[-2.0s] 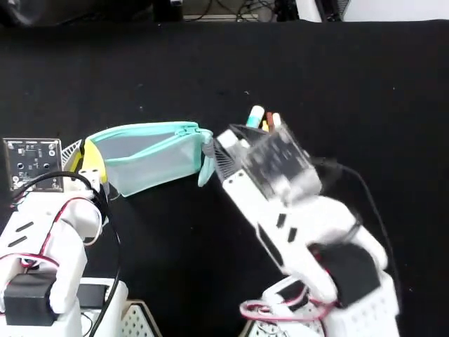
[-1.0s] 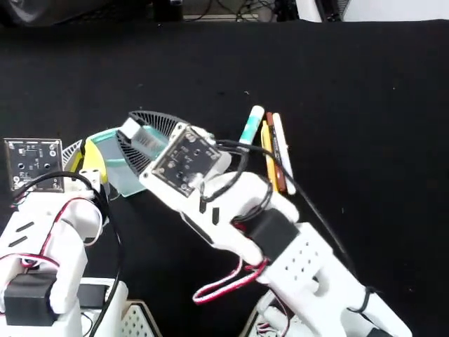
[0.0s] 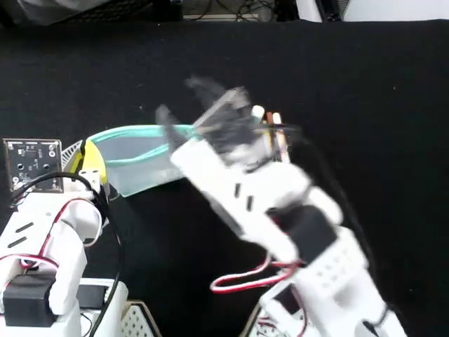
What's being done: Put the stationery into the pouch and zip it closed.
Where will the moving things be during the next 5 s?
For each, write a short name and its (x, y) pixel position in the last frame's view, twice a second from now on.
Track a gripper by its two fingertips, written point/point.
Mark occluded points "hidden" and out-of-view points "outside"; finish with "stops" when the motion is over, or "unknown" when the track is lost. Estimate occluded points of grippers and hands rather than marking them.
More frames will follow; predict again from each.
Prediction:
green and white glue stick: (250, 128) (250, 128) (250, 128) (249, 127) (247, 126) (245, 126) (247, 130) (253, 139) (259, 163) (266, 206) (270, 232)
right gripper: (161, 107)/(187, 81) (262, 98)/(292, 92) (250, 125)/(271, 122) (246, 123)/(267, 122) (243, 121)/(263, 122) (240, 121)/(258, 122) (241, 125)/(256, 124) (246, 134)/(260, 131) (251, 158)/(265, 154) (257, 200)/(271, 195) (259, 225)/(274, 218)

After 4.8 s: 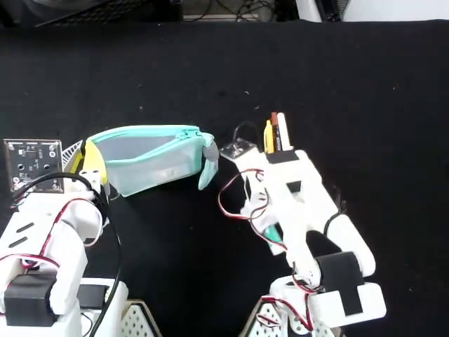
green and white glue stick: (271, 232) (269, 232) (266, 234) (266, 234) (266, 234) (266, 234) (260, 227) (255, 178) (231, 129) (174, 125) (138, 132)
right gripper: (260, 225)/(275, 219) (258, 225)/(273, 218) (254, 226)/(268, 218) (254, 226)/(268, 218) (254, 226)/(268, 218) (253, 226)/(267, 218) (248, 219)/(263, 211) (236, 168)/(256, 156) (207, 121)/(228, 104) (151, 118)/(170, 101) (129, 120)/(148, 102)

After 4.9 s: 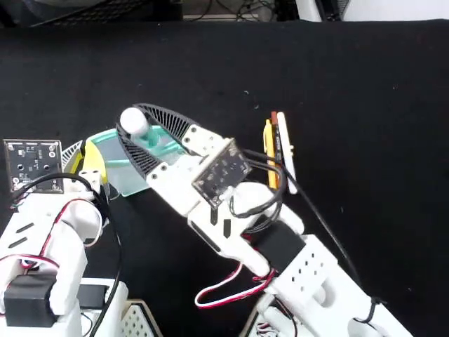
green and white glue stick: (140, 129) (130, 145) (120, 161) (116, 167) stops
yellow pen: (271, 161) (271, 161) (271, 161) (271, 161) (267, 160) (257, 176) (251, 203) (253, 219) (253, 219) (254, 219) (227, 181)
right gripper: (118, 123)/(135, 105) (173, 108)/(199, 89) (229, 92)/(264, 73) (258, 126)/(286, 116) (262, 156)/(275, 153) (254, 176)/(262, 173) (247, 204)/(255, 200) (244, 211)/(258, 204) (230, 197)/(246, 187) (229, 190)/(237, 185) (205, 161)/(216, 153)

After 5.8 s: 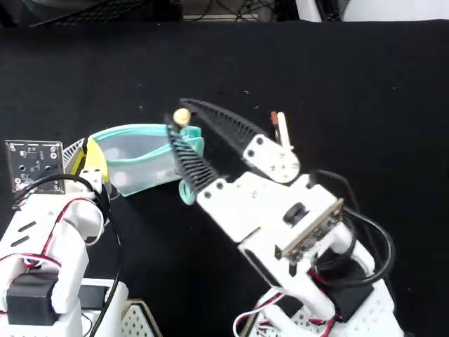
yellow pen: (183, 121) (150, 129) (147, 144) (163, 147) hidden hidden hidden hidden hidden hidden hidden
red and black pen: (280, 151) (280, 151) (280, 151) (280, 151) (280, 151) (280, 151) (278, 151) (271, 179) (265, 200) (262, 205) (267, 180)
right gripper: (168, 115)/(182, 101) (135, 128)/(147, 110) (131, 140)/(141, 124) (157, 146)/(166, 131) (210, 114)/(235, 92) (260, 119)/(281, 109) (269, 139)/(282, 135) (261, 167)/(271, 162) (251, 187)/(261, 181) (245, 190)/(255, 183) (252, 168)/(264, 160)

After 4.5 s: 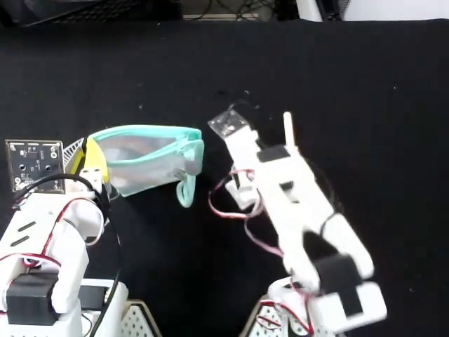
red and black pen: (262, 205) (267, 180) (271, 156) (229, 138) (180, 122) (155, 111) (137, 98) (129, 84) (132, 72) (125, 81) (153, 136)
right gripper: (245, 190)/(255, 183) (252, 168)/(264, 160) (259, 146)/(273, 137) (219, 127)/(234, 115) (170, 110)/(188, 95) (137, 94)/(154, 80) (114, 80)/(130, 66) (103, 66)/(119, 53) (106, 53)/(122, 40) (102, 63)/(117, 51) (136, 124)/(149, 112)

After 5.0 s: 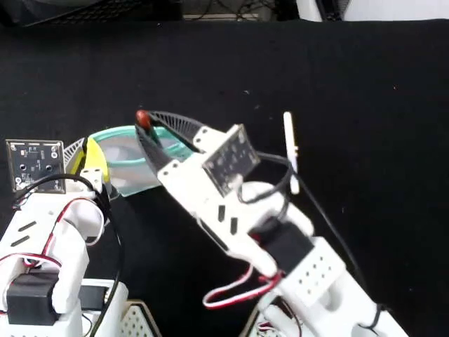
white pen: (291, 152) (291, 152) hidden (290, 153) (288, 155) (265, 175) (263, 195) (261, 200) (261, 196) (273, 200) (279, 204)
left gripper: (83, 139)/(89, 138) (83, 139)/(89, 138) (83, 139)/(89, 138) (83, 139)/(89, 138) (83, 139)/(89, 138) (83, 130)/(90, 129) stops
right gripper: (136, 124)/(149, 112) (174, 139)/(193, 111) (260, 119)/(289, 105) (283, 138)/(305, 135) (284, 147)/(299, 144) (261, 171)/(274, 167) (258, 193)/(272, 187) (249, 186)/(264, 179) (248, 175)/(258, 171) (258, 181)/(267, 177) (263, 186)/(272, 181)

